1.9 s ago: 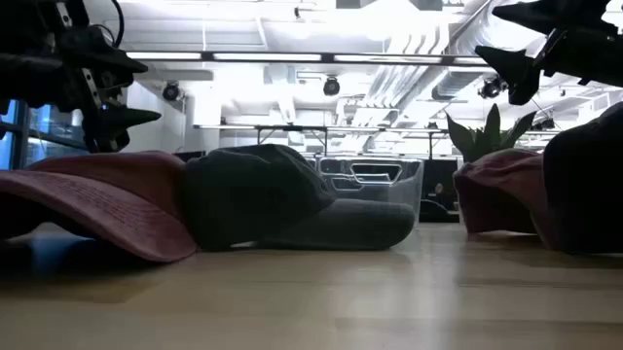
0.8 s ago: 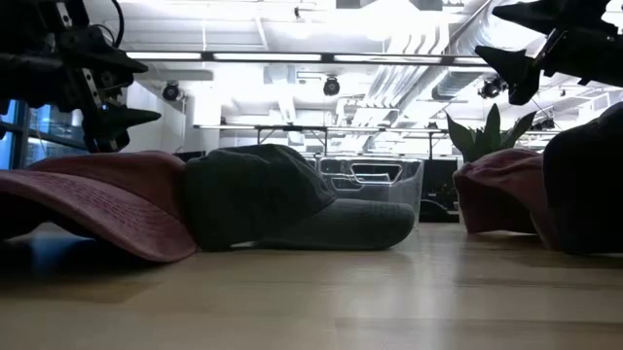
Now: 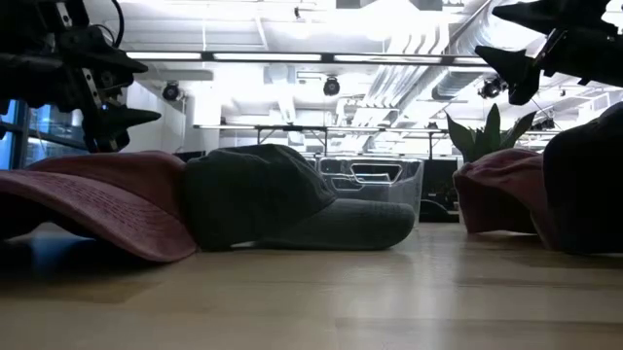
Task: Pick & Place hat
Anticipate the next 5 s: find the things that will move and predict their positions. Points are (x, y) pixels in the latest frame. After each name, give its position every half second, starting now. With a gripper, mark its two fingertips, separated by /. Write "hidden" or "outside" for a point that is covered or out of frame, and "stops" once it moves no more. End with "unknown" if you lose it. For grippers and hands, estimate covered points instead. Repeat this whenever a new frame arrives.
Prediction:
robot's left gripper: (155, 122)/(143, 79) (155, 121)/(143, 79) (158, 122)/(148, 81) (156, 121)/(146, 78) (145, 117)/(136, 70) (147, 119)/(141, 73) (145, 119)/(138, 72) (159, 142)/(166, 102) (161, 169)/(186, 121) (211, 187)/(242, 140) (237, 189)/(266, 136)

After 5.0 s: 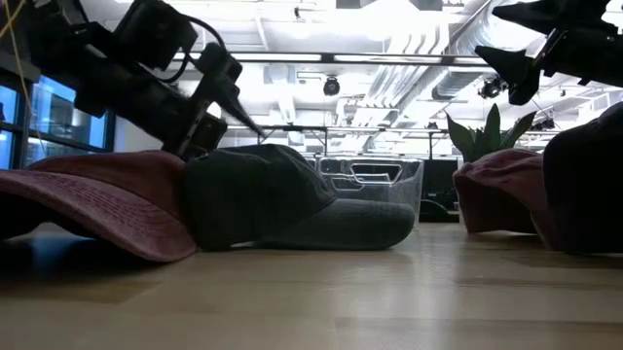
dark green baseball cap: (286, 201) (288, 198) (293, 194) (300, 189) (299, 171) (295, 135) (292, 99) (275, 65) (245, 46) (208, 58) (194, 58)
robot's left gripper: (237, 189)/(266, 136) (253, 185)/(278, 130) (279, 163)/(299, 104) (280, 151)/(289, 128) (282, 139)/(282, 138) (289, 118)/(289, 118) (306, 42)/(306, 42) (288, 27)/(288, 27) outside (245, 19)/(245, 19) (229, 20)/(229, 20)

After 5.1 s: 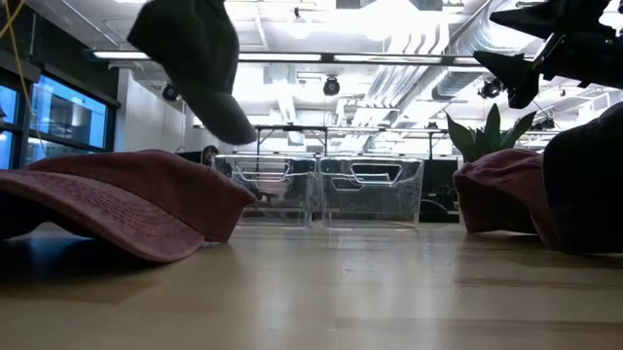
dark green baseball cap: (191, 56) (204, 76) (223, 98) (249, 124) (261, 148) (261, 156) (261, 164) (262, 171) (263, 178) stops
robot's left gripper: (226, 27)/(226, 27) (235, 48)/(235, 48) (238, 74)/(238, 74) (259, 101)/(259, 101) (258, 124)/(258, 124) (263, 148)/(263, 148) (264, 151)/(264, 152) (268, 151)/(268, 154) (268, 142)/(271, 151) (275, 112)/(286, 114) (281, 78)/(304, 68)

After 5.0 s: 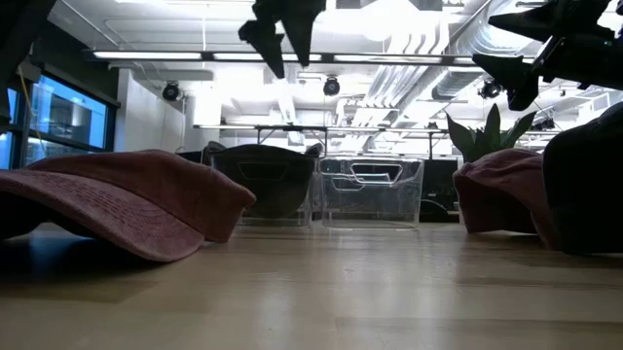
robot's left gripper: (281, 78)/(304, 68) (265, 56)/(288, 32) (224, 76)/(244, 45) (215, 71)/(220, 27) (220, 62)/(208, 12) (222, 53)/(210, 3) stops
robot's right gripper: (490, 20)/(474, 54) (489, 23)/(473, 57) (485, 34)/(471, 66) (481, 43)/(468, 75) (479, 48)/(467, 79) (479, 49)/(467, 80) (479, 49)/(467, 80) (479, 49)/(467, 79) (479, 46)/(467, 82) (481, 44)/(467, 81) (495, 25)/(472, 63)

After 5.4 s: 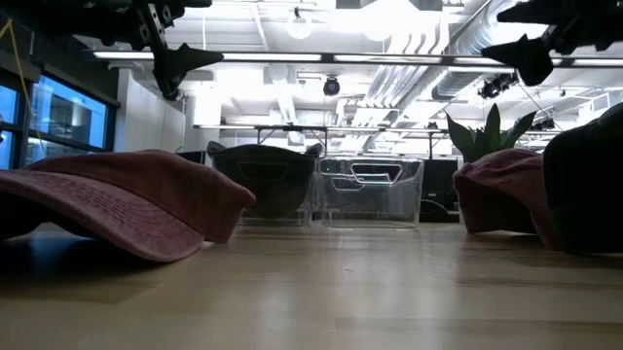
dark green baseball cap: (608, 181) (608, 181) (608, 181) (608, 181) (608, 181) (608, 180) (604, 177) (601, 174) (573, 161) (535, 171) (526, 175)
robot's right gripper: (498, 18)/(482, 50) (509, 21)/(488, 55) (530, 18)/(496, 56) (564, 38)/(544, 79) outside outside outside outside outside outside (616, 190)/outside

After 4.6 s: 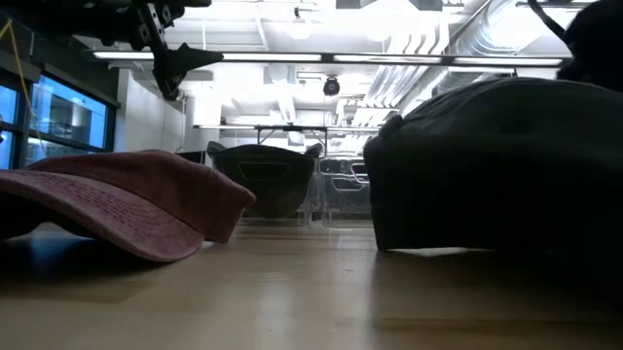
dark green baseball cap: (528, 175) (526, 175) (496, 187) (467, 199) (431, 202) (374, 169) (346, 154) (334, 109) (319, 37) (309, 7) (296, 5)
robot's left gripper: (222, 54)/(210, 4) (222, 54)/(210, 4) (222, 55)/(210, 4) (222, 55)/(210, 5) (222, 55)/(209, 4) (222, 55)/(210, 4) (222, 55)/(211, 3) (222, 68)/(224, 16) (222, 69)/(223, 17) (229, 31)/outside (239, 26)/outside
robot's right gripper: outside (621, 206)/outside (576, 203)/outside (577, 198)/(591, 218) (519, 135)/(520, 137) (473, 60)/(473, 62) (469, 48)/(469, 50) (462, 42)/(463, 44) outside outside outside

